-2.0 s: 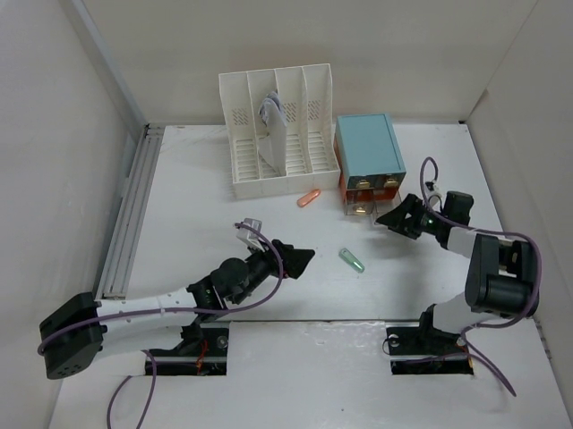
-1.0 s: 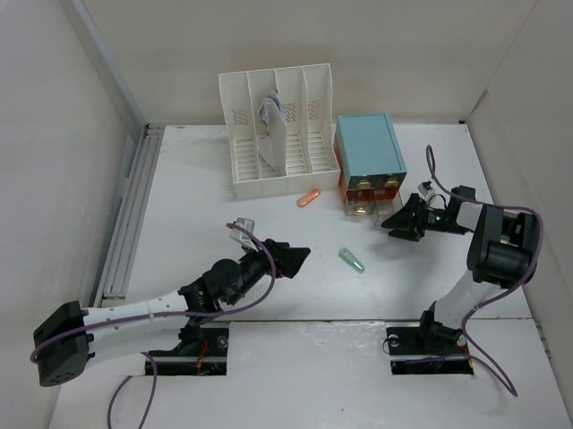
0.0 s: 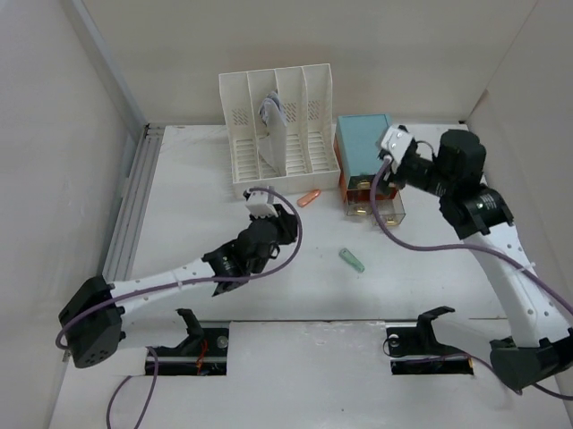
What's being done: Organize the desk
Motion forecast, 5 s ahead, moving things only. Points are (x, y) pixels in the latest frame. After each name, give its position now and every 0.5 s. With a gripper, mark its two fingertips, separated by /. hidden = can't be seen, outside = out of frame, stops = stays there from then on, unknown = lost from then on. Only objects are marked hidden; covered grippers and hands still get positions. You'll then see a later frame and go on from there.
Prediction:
orange highlighter: (309, 198) (309, 198) hidden hidden (309, 198) (310, 198) (313, 198) (321, 196) (353, 204) (377, 204) (389, 197)
robot's left gripper: (291, 215)/(297, 215) (287, 196)/(308, 200) (298, 205)/(311, 210) (295, 197)/(309, 203) (292, 197)/(305, 203) (300, 199)/(311, 206) (305, 201)/(311, 205) (311, 202)/(317, 205) (344, 208)/(350, 213) (372, 206)/(377, 210) (382, 203)/(386, 207)
robot's right gripper: (361, 171)/(375, 145) (359, 154)/(360, 152) (365, 164)/(367, 159) (365, 167)/(367, 162) (365, 168)/(367, 162) (365, 168)/(367, 162) (365, 168)/(367, 163) (370, 167)/(372, 161) (407, 144)/(412, 139) (416, 140)/(422, 136) (417, 140)/(423, 136)

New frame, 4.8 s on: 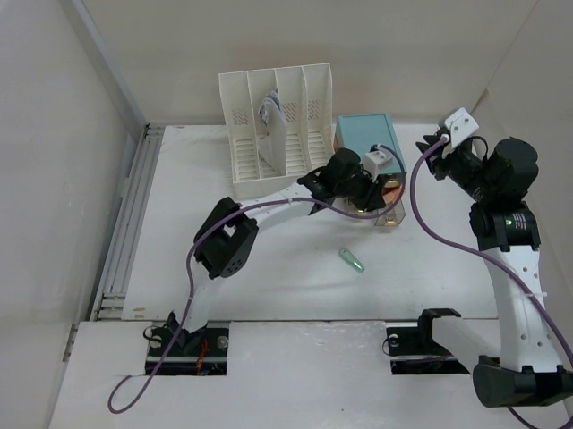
orange highlighter: (388, 198) (391, 197) (391, 195) (386, 212) (386, 214) hidden hidden hidden (386, 214) stops
green highlighter: (352, 260) (352, 260) (352, 260) (352, 260) (352, 260) (352, 260) (352, 260) (352, 260) (356, 234) hidden hidden
robot's left gripper: (380, 200)/(385, 205) (384, 201)/(388, 206) (380, 200)/(387, 206) (374, 201)/(375, 202) (332, 217)/(341, 225) (272, 246)/(296, 249) (269, 250)/(292, 252) stops
robot's right gripper: (417, 140)/(423, 136) (416, 142)/(422, 137) (415, 142)/(420, 138) (415, 142)/(420, 138) (383, 179)/(394, 160) (343, 242)/(346, 229) (351, 261)/(358, 242) (344, 264)/(351, 248) (343, 251)/(346, 245) (374, 195)/(379, 188) (378, 197)/(380, 190)

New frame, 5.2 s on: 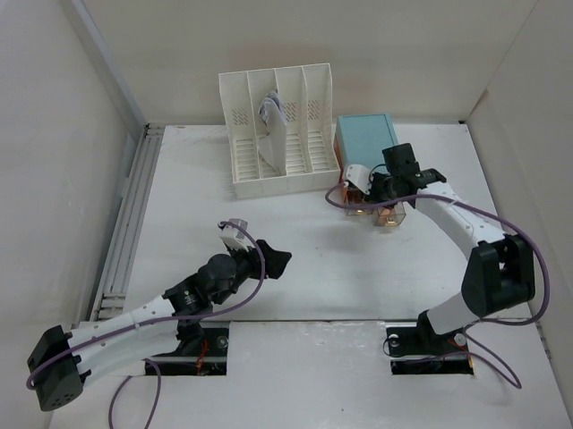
clear drawer with gold handle: (389, 212) (389, 212) (389, 212) (389, 212) (387, 209) hidden hidden (384, 189) stops
clear drawer with gold handle: (359, 203) (359, 203) (359, 203) (359, 203) (359, 203) (359, 203) (359, 200) (359, 194) stops
robot's left gripper: (266, 249)/(289, 252) (266, 249)/(289, 252) (266, 249)/(288, 252) (266, 249)/(288, 252) (267, 249)/(289, 252) (301, 252)/(318, 252) (362, 226)/(363, 225) (373, 212)/(375, 212) (354, 208)/(356, 208) (353, 203)/(355, 203) (335, 238)/(358, 240)
robot's right gripper: (375, 201)/(377, 194) (381, 201)/(383, 194) (381, 197)/(381, 197) (383, 222)/(383, 222) (387, 217)/(387, 217) (389, 193)/(389, 193) (385, 192)/(385, 192) (382, 173)/(390, 159) (387, 174)/(398, 158) (390, 184)/(404, 167) (388, 188)/(415, 161)

